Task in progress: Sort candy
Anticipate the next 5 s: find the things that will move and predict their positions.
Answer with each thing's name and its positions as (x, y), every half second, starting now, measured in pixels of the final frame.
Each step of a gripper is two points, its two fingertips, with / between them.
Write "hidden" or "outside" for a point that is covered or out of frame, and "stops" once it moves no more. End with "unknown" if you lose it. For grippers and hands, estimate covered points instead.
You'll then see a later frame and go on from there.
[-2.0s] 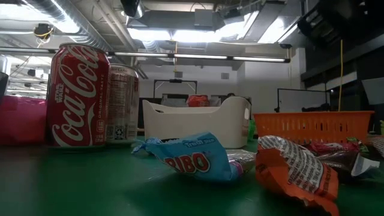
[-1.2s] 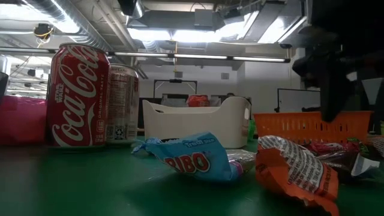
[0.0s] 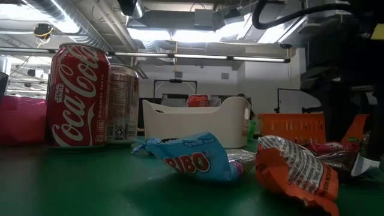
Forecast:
red candy packet: (333, 149) (332, 148) (329, 139) (289, 76) (227, 69) hidden hidden hidden hidden hidden hidden
robot's left gripper: outside outside outside outside outside outside outside outside (184, 2)/outside stops
robot's right gripper: (374, 166)/(333, 154) (362, 164)/(346, 160) (357, 151)/(356, 151) (326, 90)/(326, 90) (241, 81)/(241, 81) (219, 82)/(219, 82) (241, 79)/(238, 78) (284, 82)/(284, 82) (322, 118)/(325, 117) (334, 135)/(340, 134) (341, 144)/(348, 142)

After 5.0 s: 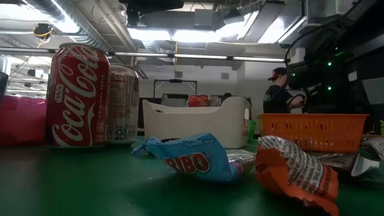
robot's right gripper: (341, 144)/(348, 142) (348, 151)/(350, 150) (332, 132)/(332, 132) (300, 97)/(300, 97) (296, 83)/(296, 83) (299, 76)/(298, 77) (299, 76)/(298, 77) (310, 75)/(304, 83) (372, 82)/(360, 92) outside outside

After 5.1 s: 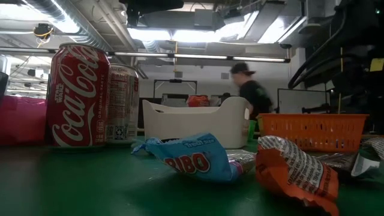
robot's right gripper: outside outside outside outside outside outside outside (330, 97)/(327, 98) (319, 121)/(317, 122) (326, 136)/(323, 136) (334, 148)/(330, 147)

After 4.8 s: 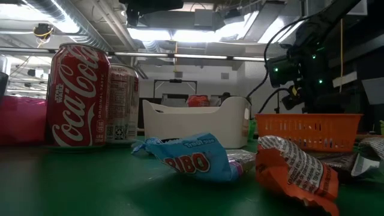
small dark candy wrapper: hidden hidden hidden hidden (311, 104) (286, 86) (251, 60) (229, 31) (215, 29) (210, 26) (206, 22)
robot's left gripper: (184, 3)/outside (184, 3)/outside (184, 3)/outside (184, 3)/outside (186, 12)/(189, 6) (188, 15)/(192, 9) (191, 21)/(195, 14) (193, 18)/(200, 6) (204, 17)/(209, 4) (206, 13)/outside (207, 11)/(210, 1)
robot's right gripper: (331, 144)/(327, 143) (336, 150)/(332, 149) (337, 150)/(335, 150) (331, 130)/(330, 130) (315, 109)/(314, 109) (301, 100)/(300, 101) (249, 62)/(248, 64) (228, 30)/(226, 34) (213, 31)/(212, 34) (204, 20)/(203, 24) (204, 19)/(203, 23)

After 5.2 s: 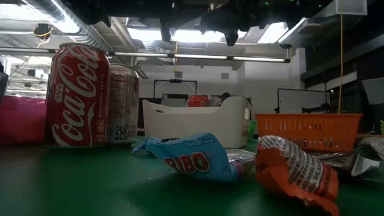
small dark candy wrapper: (204, 20) (203, 13) hidden hidden hidden hidden hidden hidden hidden hidden hidden
robot's left gripper: (207, 9)/(209, 3) (208, 6)/(208, 4) outside outside outside outside outside outside (230, 68)/(230, 60) (219, 123)/(217, 123) (197, 137)/(192, 139)
robot's right gripper: (204, 19)/(203, 23) (205, 17)/(203, 27) (244, 29)/(238, 40) (273, 68)/(267, 73) (281, 74)/(275, 78) stops

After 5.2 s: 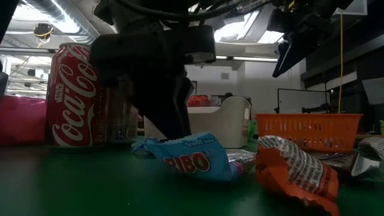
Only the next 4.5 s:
dark brown candy bar: (174, 144) (174, 144) (178, 139) (216, 70) hidden hidden hidden hidden hidden hidden
robot's left gripper: (189, 144)/(183, 147) (186, 148)/(182, 150) (188, 145)/(186, 145) (225, 89)/(225, 88) outside outside outside outside outside outside

